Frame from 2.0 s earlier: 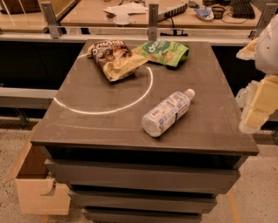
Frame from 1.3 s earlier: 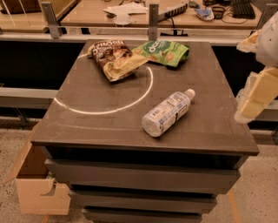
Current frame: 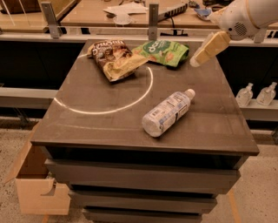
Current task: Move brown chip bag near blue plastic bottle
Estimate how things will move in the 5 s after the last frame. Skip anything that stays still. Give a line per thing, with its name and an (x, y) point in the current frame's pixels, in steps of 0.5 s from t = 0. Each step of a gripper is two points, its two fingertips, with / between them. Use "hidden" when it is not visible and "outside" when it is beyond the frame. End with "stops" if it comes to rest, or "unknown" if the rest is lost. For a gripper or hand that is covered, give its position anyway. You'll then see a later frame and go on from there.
brown chip bag: (116, 59) (116, 59) (116, 59) (116, 59) (116, 59) (116, 59) (116, 59) (117, 59) (124, 61) (128, 64) (129, 66)
green chip bag: (162, 53) (162, 53) (162, 53) (162, 53) (162, 53) (162, 53) (162, 53) (163, 53) (165, 52) (168, 52) (168, 52)
robot gripper: (194, 63)/(195, 56) (186, 63)/(189, 56) (164, 63)/(168, 56) (144, 64)/(147, 57) (124, 69)/(128, 61) (122, 71)/(126, 62) (120, 73)/(123, 63) (130, 68)/(131, 64) (149, 65)/(149, 61) (154, 67)/(155, 63) (154, 70)/(155, 64)

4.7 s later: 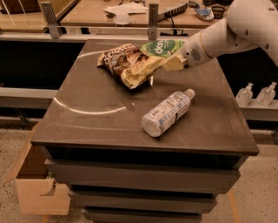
brown chip bag: (130, 65) (128, 67) (127, 67) (127, 67) (127, 67) (127, 66) (130, 65) (133, 66) (135, 70) (136, 74) (138, 78)
robot gripper: (156, 67)/(157, 64) (153, 72)/(154, 64) (149, 73)/(150, 63) (141, 75)/(143, 65) (137, 78)/(139, 67) (135, 78)/(137, 71) (141, 73)/(142, 69) (146, 70)/(146, 67) (147, 74)/(147, 71) (148, 78)/(148, 75) (150, 82)/(149, 78)

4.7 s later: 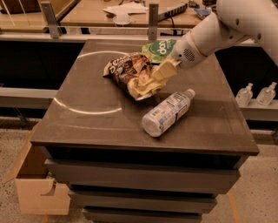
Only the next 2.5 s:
brown chip bag: (136, 75) (138, 79) (140, 82) (141, 84) stops
robot gripper: (149, 80)/(148, 76) (150, 83)/(150, 79) (152, 86)/(152, 81) (152, 90)/(152, 81) (152, 86)/(153, 75) (172, 79)/(173, 72)

